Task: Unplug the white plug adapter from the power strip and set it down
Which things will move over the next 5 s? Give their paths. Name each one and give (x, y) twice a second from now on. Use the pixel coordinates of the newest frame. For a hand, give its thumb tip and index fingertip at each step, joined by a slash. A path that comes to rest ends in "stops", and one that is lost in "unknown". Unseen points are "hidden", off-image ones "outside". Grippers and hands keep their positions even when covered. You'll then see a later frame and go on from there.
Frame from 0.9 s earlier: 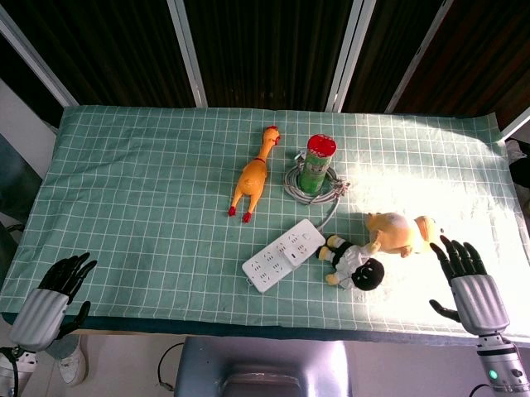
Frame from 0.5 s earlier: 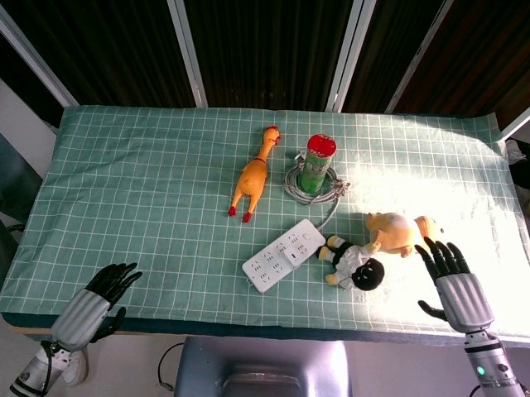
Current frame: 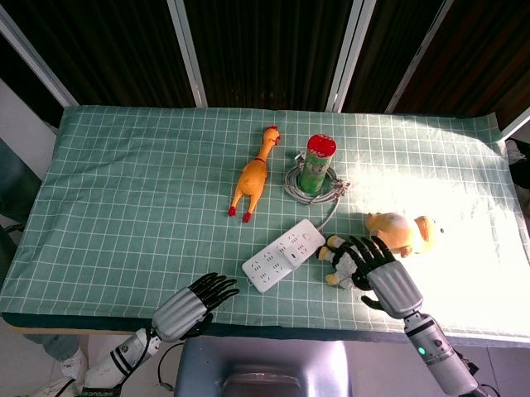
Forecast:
white power strip: (283, 256) (283, 256) (283, 256) (284, 254) (280, 255) (276, 256) stops
left robot hand: (210, 315)/(238, 291) (238, 298)/(263, 275) (254, 304)/(277, 284) (258, 301)/(280, 280) (252, 304)/(274, 283) (249, 305)/(271, 284) (247, 304)/(269, 284) (246, 304)/(268, 283) (245, 304)/(267, 283) (245, 304)/(267, 283) (242, 298)/(264, 276)
right robot hand: (363, 298)/(344, 247) (328, 292)/(306, 242) (305, 294)/(280, 247) (301, 289)/(276, 243) (294, 280)/(267, 242) (291, 275)/(267, 245) (290, 271)/(268, 249) (288, 268)/(269, 250) (287, 266)/(269, 249) (287, 263)/(270, 246) (305, 260)/(288, 244)

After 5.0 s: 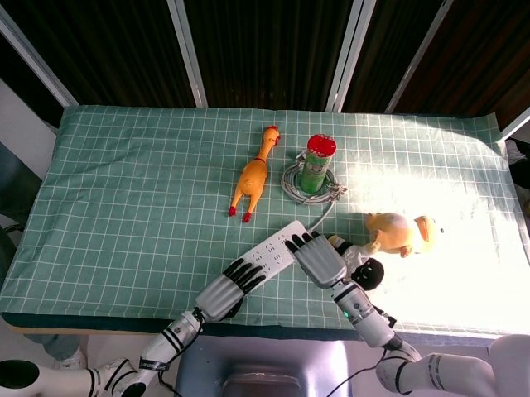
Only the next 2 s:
left robot hand: (243, 299)/(265, 277) (231, 287)/(253, 264) (224, 283)/(245, 258) (195, 286)/(214, 257) (96, 284)/(103, 246)
right robot hand: (303, 259)/(286, 242) (328, 280)/(318, 261) (317, 291)/(296, 265) (345, 284)/(332, 251) (431, 294)/(431, 237)

